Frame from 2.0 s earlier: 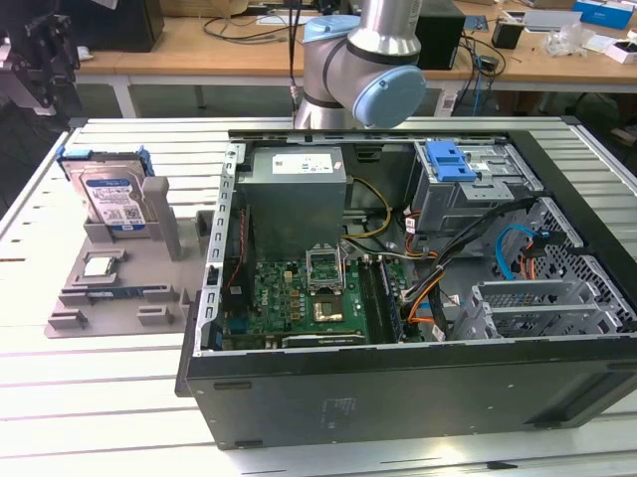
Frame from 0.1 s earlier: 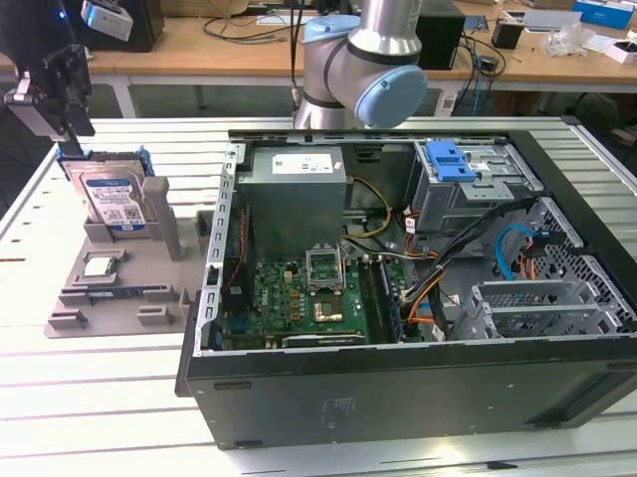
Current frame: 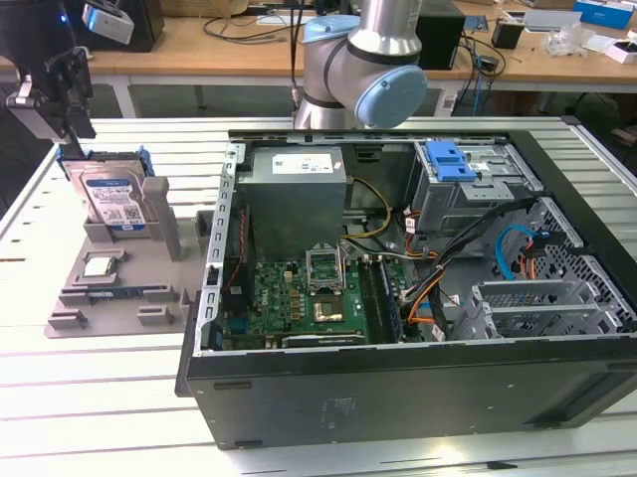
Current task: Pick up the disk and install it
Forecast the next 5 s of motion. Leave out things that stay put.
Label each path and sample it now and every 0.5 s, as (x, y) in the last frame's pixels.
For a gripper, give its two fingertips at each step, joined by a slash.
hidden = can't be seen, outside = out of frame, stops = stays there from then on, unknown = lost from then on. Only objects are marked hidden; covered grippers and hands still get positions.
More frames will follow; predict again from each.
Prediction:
black robot gripper: (74, 157)/(87, 137) (78, 163)/(89, 144) (83, 172)/(93, 152) (88, 181)/(98, 161) (91, 187)/(99, 167) stops

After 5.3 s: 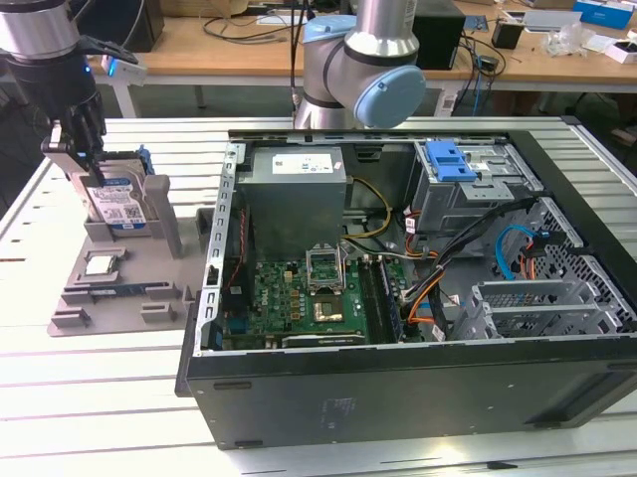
hard disk in blue caddy: (113, 192) (112, 188) (111, 184) (110, 182) (107, 177) (105, 171) (103, 164) (100, 156) (96, 147) (92, 136) (88, 125)
black robot gripper: (94, 185)/(101, 172) (91, 181)/(98, 168) (90, 177)/(97, 164) (89, 175)/(96, 162) (86, 169)/(93, 156) (82, 160)/(89, 147) (78, 150)/(86, 137) (73, 142)/(81, 129) (69, 131)/(77, 118) (64, 120)/(72, 107) (59, 109)/(67, 96)

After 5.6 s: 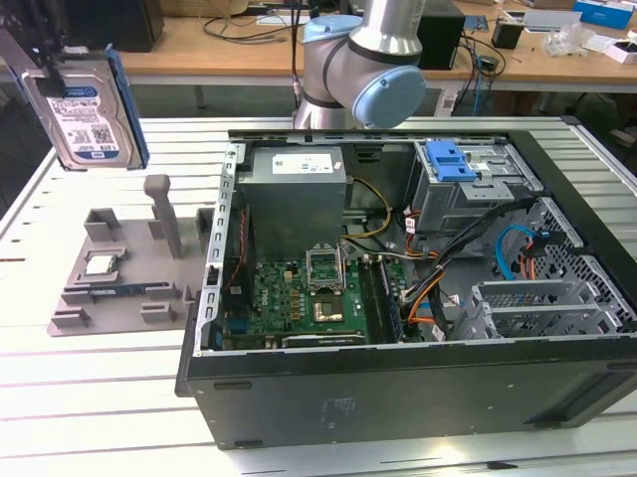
hard disk in blue caddy: (84, 112) (80, 102) (76, 92) (73, 82) (69, 74) (66, 64) (62, 54) (59, 45) (56, 40) (54, 35) (53, 29)
black robot gripper: (53, 95)/(62, 82) (47, 83)/(56, 70) (42, 72)/(51, 59) (37, 62)/(47, 49) (32, 52)/(42, 39) (26, 40)/(36, 27) (18, 22)/(29, 11) (14, 11)/(25, 1) outside outside outside

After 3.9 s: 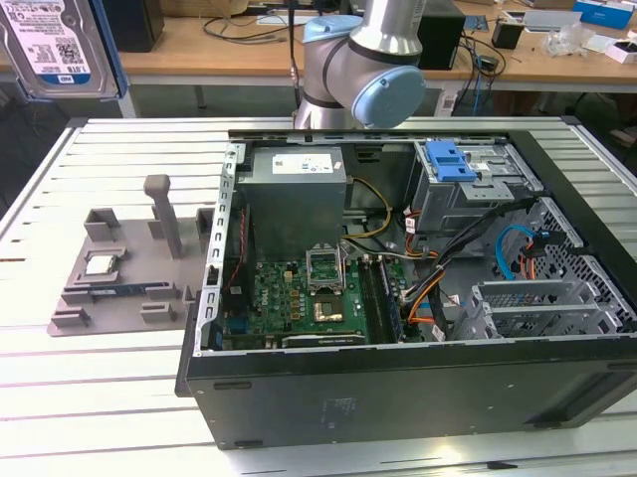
hard disk in blue caddy: (57, 41) (55, 36) (53, 30) (52, 26) (50, 20) (48, 15) (47, 10) (46, 7) hidden hidden hidden

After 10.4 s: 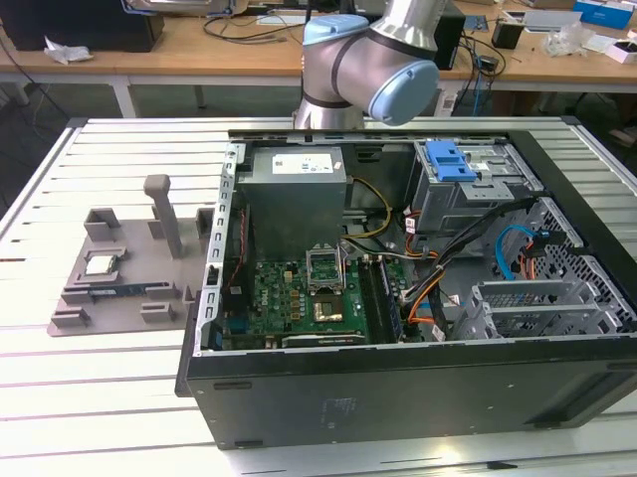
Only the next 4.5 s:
hard disk in blue caddy: (179, 4) (193, 8) (208, 15) (227, 21) (240, 25) (256, 30) (267, 34) (279, 38) (291, 42) (302, 46)

